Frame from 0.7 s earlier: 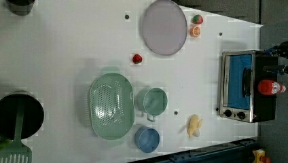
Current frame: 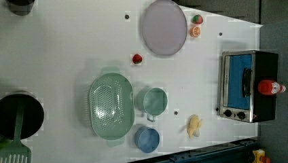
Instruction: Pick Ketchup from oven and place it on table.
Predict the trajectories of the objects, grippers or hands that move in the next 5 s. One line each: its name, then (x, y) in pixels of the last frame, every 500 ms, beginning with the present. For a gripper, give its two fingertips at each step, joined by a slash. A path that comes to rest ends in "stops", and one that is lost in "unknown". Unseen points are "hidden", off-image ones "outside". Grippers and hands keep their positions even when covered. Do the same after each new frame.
red ketchup bottle: (271, 87) (271, 87) (271, 87) (271, 87) (270, 86) (273, 84) (272, 76) (245, 78) (211, 88) (201, 87) (191, 86)
black two-finger gripper: outside outside outside outside (276, 77)/(275, 95) (276, 78)/(276, 91) (276, 70)/(277, 84) (248, 72)/(253, 86) (212, 82)/(217, 95) (199, 80)/(204, 95) (189, 79)/(195, 93)

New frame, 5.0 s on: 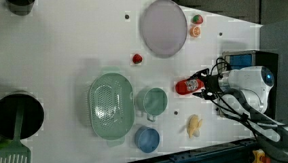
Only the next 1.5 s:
black two-finger gripper: (187, 79)/(193, 94) (216, 72)/(221, 91) (244, 66)/(249, 88) (273, 59)/(277, 86)

